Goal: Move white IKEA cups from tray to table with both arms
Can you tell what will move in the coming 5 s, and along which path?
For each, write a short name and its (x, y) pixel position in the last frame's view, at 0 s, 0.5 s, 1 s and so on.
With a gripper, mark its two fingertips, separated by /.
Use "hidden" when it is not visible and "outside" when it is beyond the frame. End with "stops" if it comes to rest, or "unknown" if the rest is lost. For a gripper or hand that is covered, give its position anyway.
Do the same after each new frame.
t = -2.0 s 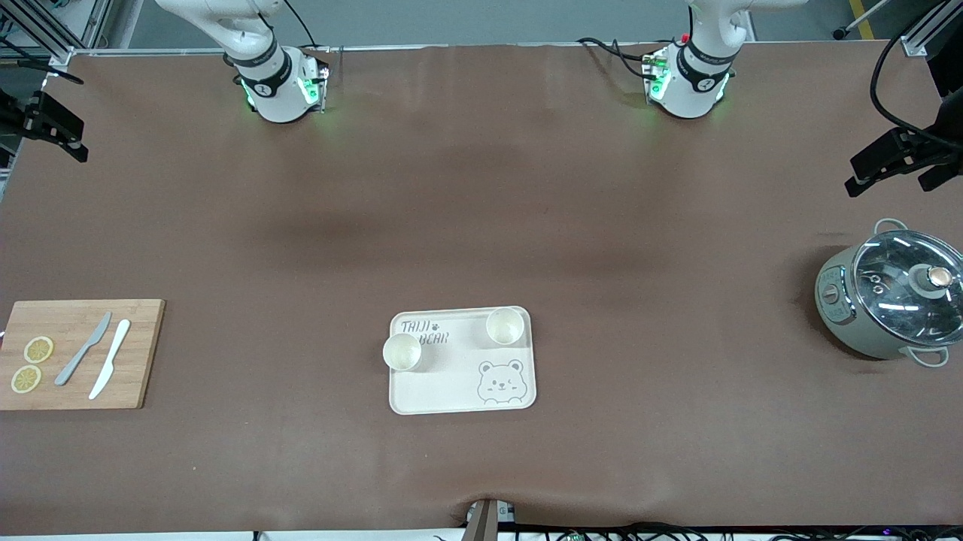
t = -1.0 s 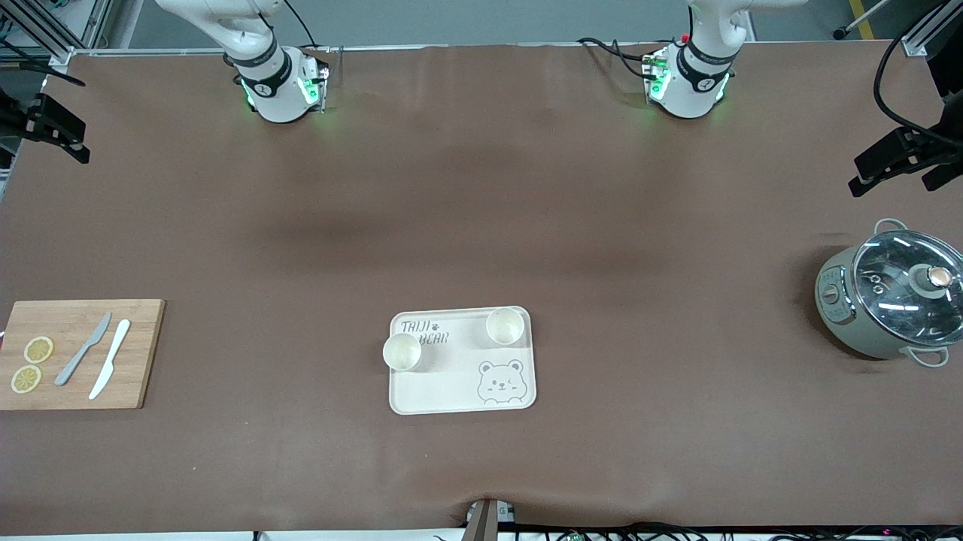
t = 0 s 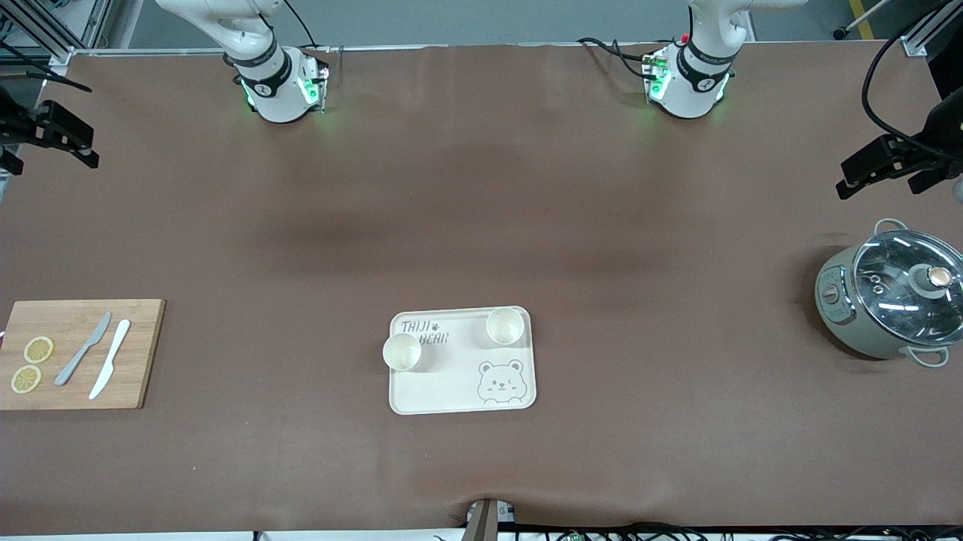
robot's left gripper: (841, 194)/(908, 189) (774, 215)/(836, 208) (689, 262)/(743, 247) (627, 291)/(677, 276) (610, 285)/(663, 280) (594, 281)/(646, 281) (549, 308)/(595, 301) (520, 327)/(562, 315) (510, 334)/(550, 322) (502, 329)/(542, 318) (511, 330)/(533, 324)
robot's right gripper: (24, 169)/(95, 162) (24, 169)/(95, 162) (34, 171)/(102, 164) (158, 221)/(213, 218) (293, 261)/(343, 269) (339, 301)/(386, 309) (348, 331)/(394, 337) (351, 349)/(395, 351) (352, 357)/(396, 356) (358, 359)/(400, 357) (369, 361)/(410, 358)

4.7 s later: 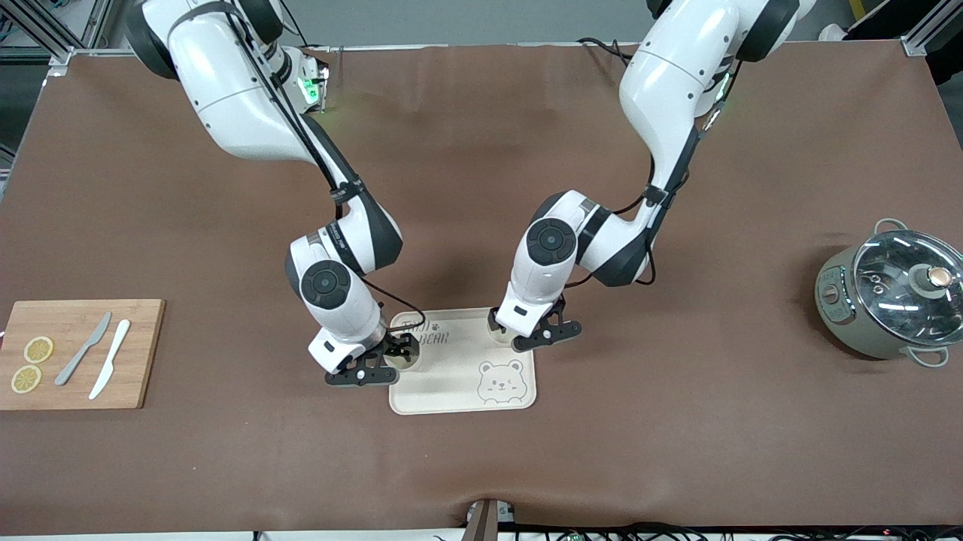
white cup: (403, 352) (403, 352) (403, 353) (399, 350) (340, 342) (268, 338) (254, 331) (244, 329) (255, 332) (264, 334) (265, 337)
white cup: (504, 326) (505, 328) (507, 330) (526, 333) (574, 341) (632, 350) (705, 363) (725, 373) (721, 374) stops
robot's left gripper: (503, 328)/(540, 318) (517, 329)/(526, 326) (521, 330)/(522, 330) (541, 328)/(542, 327) (587, 335)/(588, 334) (650, 344)/(651, 343) (726, 356)/(727, 356) (742, 366)/(743, 365) (733, 367)/(734, 367) (732, 371)/(743, 363) (734, 388)/(767, 362)
robot's right gripper: (365, 360)/(407, 357) (369, 363)/(408, 360) (388, 363)/(395, 362) (391, 355)/(393, 355) (300, 344)/(301, 344) (252, 349)/(253, 348) (238, 343)/(240, 342) (229, 343)/(230, 343) (239, 344)/(240, 343) (252, 347)/(254, 346) (246, 354)/(261, 343)

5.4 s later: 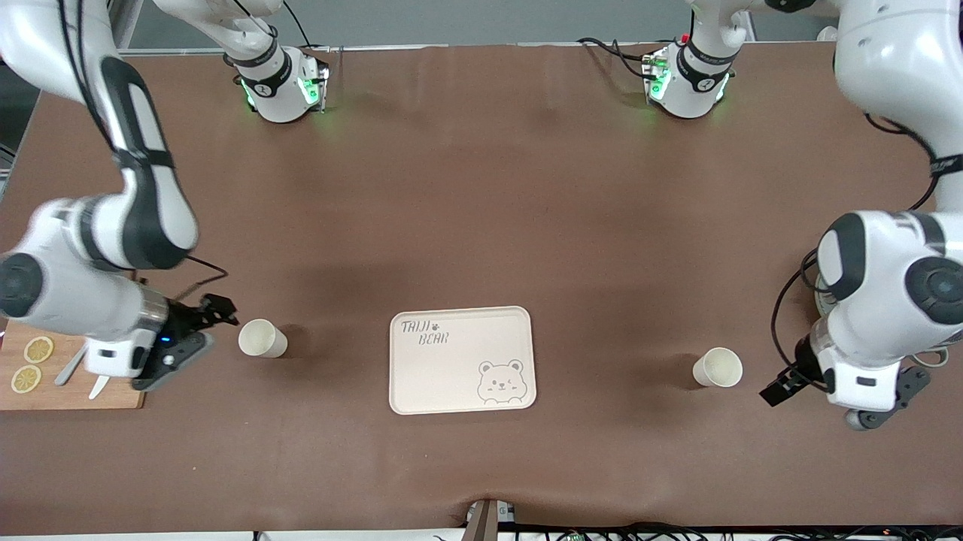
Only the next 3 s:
robot's left gripper: (767, 396)/(803, 366) (789, 357)/(840, 339) (809, 313)/(872, 308) (855, 257)/(924, 249) (884, 230)/(955, 221) stops
robot's right gripper: (197, 351)/(236, 323) (109, 285)/(165, 269) (85, 279)/(144, 270) (78, 291)/(136, 285) (71, 292)/(129, 287) (65, 299)/(124, 294) (42, 262)/(104, 257)

